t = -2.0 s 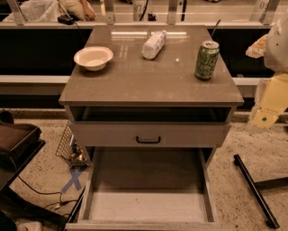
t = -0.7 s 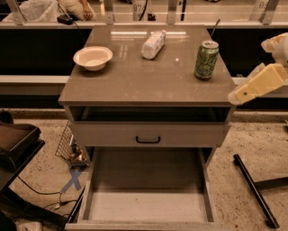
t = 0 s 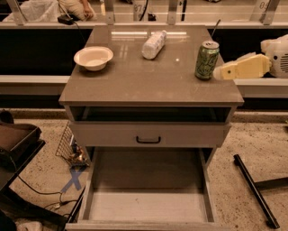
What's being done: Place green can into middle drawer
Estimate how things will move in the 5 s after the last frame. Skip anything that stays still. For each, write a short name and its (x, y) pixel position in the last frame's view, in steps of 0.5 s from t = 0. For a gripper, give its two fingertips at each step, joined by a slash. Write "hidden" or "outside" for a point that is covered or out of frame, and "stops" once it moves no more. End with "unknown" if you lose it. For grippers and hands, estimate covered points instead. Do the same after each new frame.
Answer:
green can: (207, 60) (207, 60) (207, 60) (207, 60) (207, 60) (207, 60) (207, 60) (206, 61) (203, 61) (204, 56) (205, 51)
robot gripper with yellow fingers: (215, 74)/(223, 66) (214, 66)/(219, 59) (211, 62)/(216, 57) (208, 60)/(214, 55) (205, 59)/(212, 54) (200, 60)/(206, 55) (195, 61)/(201, 56) (189, 61)/(200, 56) (193, 57)/(205, 51) (194, 52)/(207, 45) (195, 47)/(209, 40)

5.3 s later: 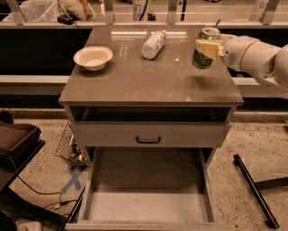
green can: (206, 48) (215, 46) (225, 55) (230, 65) (227, 74) (219, 89) (194, 125) (172, 148) (159, 160) (150, 168) (137, 180)
robot gripper with yellow fingers: (196, 44)/(210, 37) (205, 43)/(220, 33) (217, 54)/(233, 41) (224, 65)/(240, 49) (222, 75)/(237, 57) (215, 91)/(226, 70) (189, 130)/(197, 106) (167, 156)/(169, 130) (154, 168)/(155, 142) (144, 175)/(146, 150) (132, 187)/(133, 164)

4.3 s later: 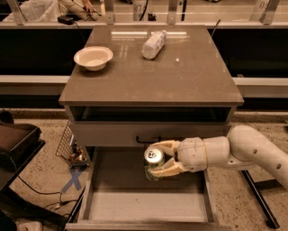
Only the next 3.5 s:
green can: (154, 164) (141, 176) (128, 188) (122, 195) (118, 198) (116, 200) stops
robot gripper with yellow fingers: (148, 171)/(150, 146) (136, 183)/(137, 159) (124, 194)/(124, 173) (117, 202)/(118, 181) (113, 204)/(115, 184) (111, 204)/(113, 185) stops

